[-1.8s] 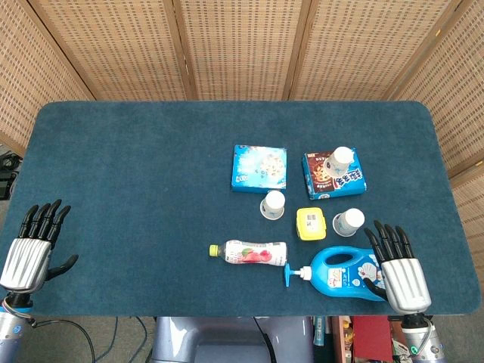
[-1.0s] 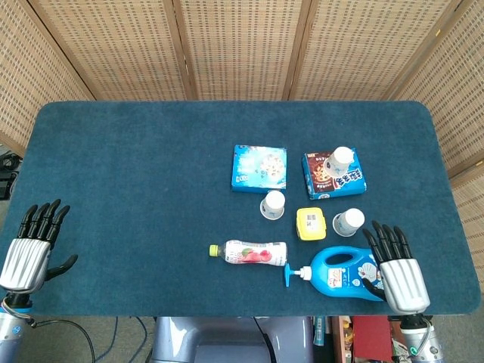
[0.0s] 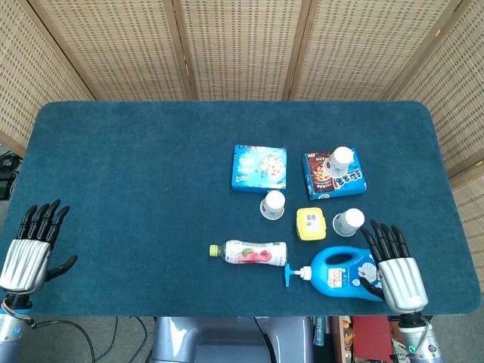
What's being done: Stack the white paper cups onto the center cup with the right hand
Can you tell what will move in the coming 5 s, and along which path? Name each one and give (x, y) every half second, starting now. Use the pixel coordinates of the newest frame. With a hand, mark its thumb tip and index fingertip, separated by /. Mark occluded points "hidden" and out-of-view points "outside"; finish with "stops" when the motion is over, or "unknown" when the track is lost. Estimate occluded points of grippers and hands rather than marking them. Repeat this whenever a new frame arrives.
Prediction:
white paper cup: (349, 222) (349, 222) (349, 222) (349, 222) (349, 222) (349, 222) (347, 222) (346, 222) (345, 220) (340, 209) (316, 203)
left robot hand: (77, 256)/(69, 206) (78, 256)/(71, 206) (79, 256)/(72, 206) (81, 256)/(75, 207) (82, 256)/(76, 207) (83, 256)/(79, 208) stops
right robot hand: (360, 278)/(361, 228) (358, 261)/(359, 219) (358, 251)/(359, 209) (363, 243)/(361, 203) (368, 237)/(368, 200) (370, 235)/(369, 200) (361, 233)/(360, 200) (354, 231)/(354, 203) (350, 229)/(352, 201) (345, 220)/(347, 192) (322, 214)/(323, 186)

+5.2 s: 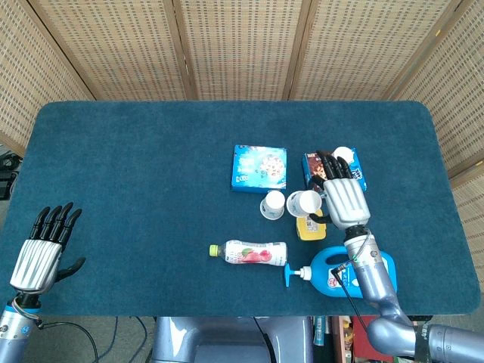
white paper cup: (303, 203) (292, 203) (283, 201) (277, 203) stops
right robot hand: (310, 215)/(310, 186) (297, 213)/(297, 186) (290, 210)/(290, 183) (284, 212)/(281, 183) (287, 208)/(280, 169) (302, 193)/(295, 151) (322, 175)/(319, 136) (334, 169)/(334, 133) (343, 170)/(343, 137) (343, 171)/(343, 144) (340, 172)/(340, 147)

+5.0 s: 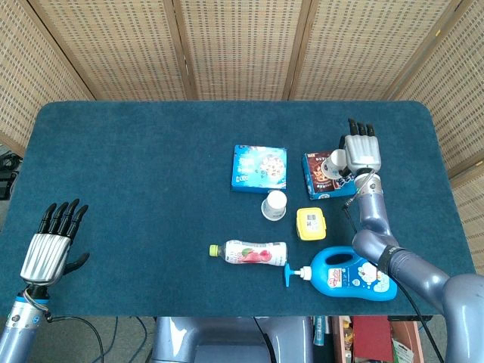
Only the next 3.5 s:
white paper cup: (336, 164) (325, 166) (306, 183) (281, 200) (278, 199) (275, 197) (275, 203) (275, 203)
left robot hand: (89, 253)/(88, 206) (90, 255)/(88, 207) (95, 258)/(95, 211) (96, 260)/(96, 213) (97, 260)/(98, 213) (98, 261)/(100, 214) (100, 262)/(101, 215) (95, 259)/(96, 212)
right robot hand: (340, 172)/(340, 147) (330, 174)/(330, 149) (312, 193)/(311, 165) (288, 211)/(284, 184) (285, 209)/(281, 182) (281, 206)/(278, 181) (283, 210)/(275, 180) (297, 215)/(292, 173)

